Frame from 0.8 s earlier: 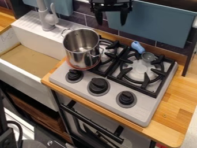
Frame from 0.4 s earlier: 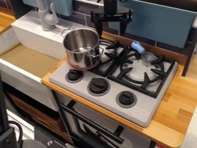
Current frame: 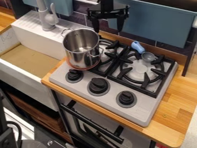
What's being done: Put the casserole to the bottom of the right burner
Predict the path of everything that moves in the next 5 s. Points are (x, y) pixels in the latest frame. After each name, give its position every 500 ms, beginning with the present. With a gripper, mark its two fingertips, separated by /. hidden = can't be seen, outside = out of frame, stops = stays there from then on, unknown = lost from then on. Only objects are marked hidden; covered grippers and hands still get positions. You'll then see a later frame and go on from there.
stainless steel pot: (82, 49) (82, 49) (82, 49) (82, 49) (82, 49) (82, 47) (81, 44) (80, 42) (89, 40) (111, 45) (126, 62)
black robot gripper: (97, 32)/(119, 31) (90, 33)/(113, 29) (91, 36)/(113, 33) (92, 40)/(113, 38) (94, 43)/(113, 42) (95, 41)/(110, 41) (95, 37)/(106, 37) (94, 34)/(101, 33) (103, 31)/(108, 31) (126, 35)/(131, 35) (142, 53)/(147, 52)

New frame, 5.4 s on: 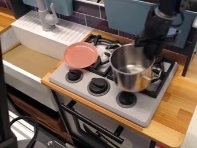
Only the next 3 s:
stainless steel pot: (133, 67) (135, 64) (132, 66) (130, 68) (130, 70) stops
black robot gripper: (149, 59)/(154, 58) (151, 56)/(156, 55) (148, 59)/(153, 57) (143, 60)/(153, 60) (139, 61)/(156, 62) (138, 54)/(159, 53) (126, 38)/(150, 35)

